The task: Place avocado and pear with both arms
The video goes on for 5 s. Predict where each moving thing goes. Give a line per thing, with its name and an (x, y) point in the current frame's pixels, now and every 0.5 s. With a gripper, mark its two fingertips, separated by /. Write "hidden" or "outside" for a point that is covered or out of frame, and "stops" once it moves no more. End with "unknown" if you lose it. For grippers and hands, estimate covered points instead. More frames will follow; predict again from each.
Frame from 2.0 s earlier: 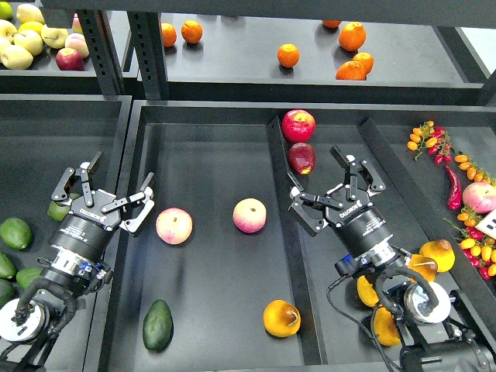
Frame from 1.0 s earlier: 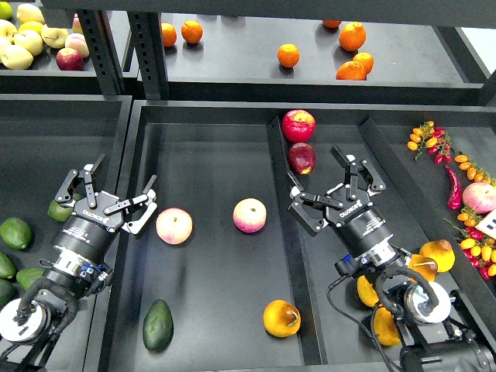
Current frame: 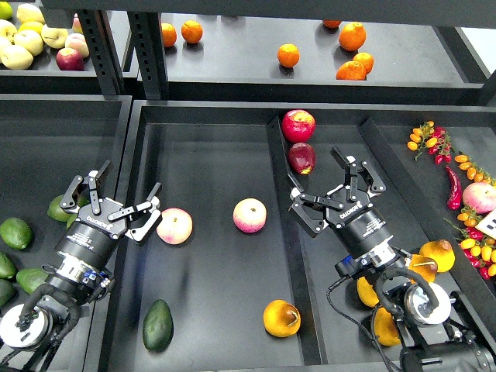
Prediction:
robot's left gripper: (120, 167)/(164, 188) (120, 167)/(164, 188) (122, 168)/(166, 190) (122, 168)/(166, 189) (122, 167)/(165, 189) (135, 173)/(177, 198) (172, 175)/(200, 218) (151, 165)/(156, 213) (186, 206)/(161, 246) (188, 280)/(147, 301) (194, 306)/(150, 316)

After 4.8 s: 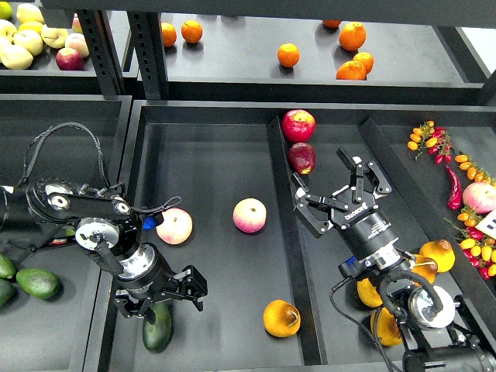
dark green avocado: (158, 325) (158, 325) (158, 325) (158, 325) (158, 325) (160, 327) (164, 324) (146, 292) (122, 253) (89, 231) (52, 248)
robot's left gripper: (191, 300)/(148, 314) (190, 306)/(146, 312) (174, 312)/(130, 318) (174, 317)/(131, 324) (175, 324)/(134, 331) (174, 323)/(140, 330) (168, 325)/(150, 329) (175, 292)/(160, 296) (151, 226)/(136, 233) (82, 229)/(66, 237) (57, 243)/(41, 251)
robot's right gripper: (336, 157)/(295, 178) (336, 157)/(295, 178) (336, 156)/(295, 177) (336, 156)/(296, 177) (337, 156)/(296, 177) (337, 156)/(296, 177) (337, 156)/(296, 178) (337, 157)/(297, 178) (342, 151)/(301, 172) (358, 142)/(315, 162) (365, 138)/(321, 158)

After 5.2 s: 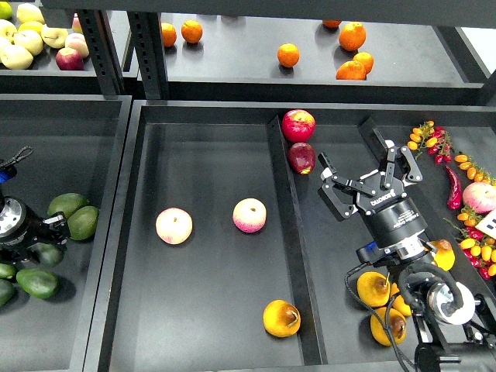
dark green avocado: (45, 252) (39, 253) (36, 248) (37, 248) (42, 255) (47, 258) (61, 264) stops
robot's left gripper: (48, 250)/(31, 258) (39, 248)/(22, 256) (37, 240)/(20, 249) (41, 250)/(23, 260) (48, 251)/(26, 263) (53, 249)/(27, 264) (59, 244)/(23, 264) (41, 187)/(10, 218) (25, 155)/(22, 197) (50, 180)/(71, 217) (62, 153)/(96, 180)
robot's right gripper: (367, 138)/(322, 157) (368, 137)/(323, 156) (369, 136)/(325, 155) (369, 136)/(325, 155) (369, 136)/(325, 155) (369, 136)/(325, 155) (369, 137)/(324, 155) (352, 144)/(309, 164) (333, 159)/(294, 181) (310, 173)/(273, 199) (318, 198)/(287, 230)

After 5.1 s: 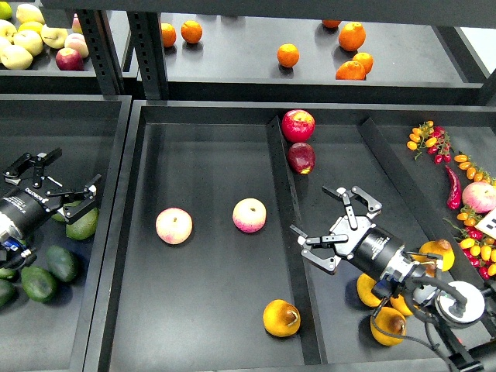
yellow pear: (281, 319) (281, 319) (281, 319) (281, 319) (281, 319) (281, 319) (281, 319) (281, 319) (281, 319) (280, 321) (276, 310)
robot's left gripper: (66, 155)/(101, 181) (75, 166)/(115, 182) (59, 158)/(102, 168) (68, 163)/(110, 173) (76, 165)/(118, 176) (82, 164)/(124, 176) (84, 163)/(126, 175) stops
robot's right gripper: (323, 196)/(293, 229) (322, 176)/(301, 217) (299, 214)/(291, 260) (296, 262)/(300, 307) (305, 280)/(313, 324) (295, 283)/(302, 326) (291, 288)/(299, 331) (288, 293)/(295, 332) (290, 300)/(295, 332) (288, 307)/(290, 327) (282, 299)/(283, 314)

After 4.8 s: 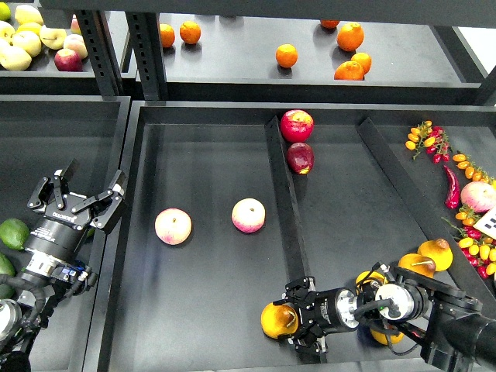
yellow pear: (279, 320) (270, 292) (319, 267) (353, 279) (358, 311) (351, 329) stops
robot's left gripper: (85, 162)/(127, 175) (88, 163)/(130, 176) (91, 166)/(133, 180) (95, 167)/(136, 181) (96, 167)/(137, 182) (95, 168)/(137, 183) (95, 168)/(137, 183) (96, 169)/(137, 183) (101, 170)/(142, 186) (108, 174)/(149, 192) (107, 178)/(148, 197)
robot's right gripper: (287, 306)/(288, 321) (277, 283)/(277, 298) (319, 257)/(317, 272) (369, 260)/(367, 276) (366, 310)/(366, 327) (357, 316)/(357, 337) (363, 306)/(363, 344) (367, 281)/(363, 321) (341, 232)/(328, 269) (309, 173)/(280, 202) (344, 138)/(308, 162)

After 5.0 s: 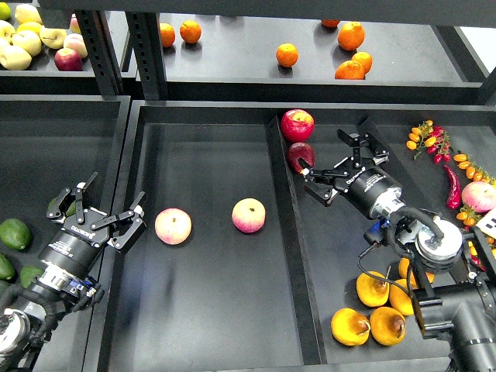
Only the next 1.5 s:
robot's right gripper: (344, 138)/(308, 162) (347, 119)/(307, 139) (354, 145)/(315, 160) (335, 156)/(297, 175)

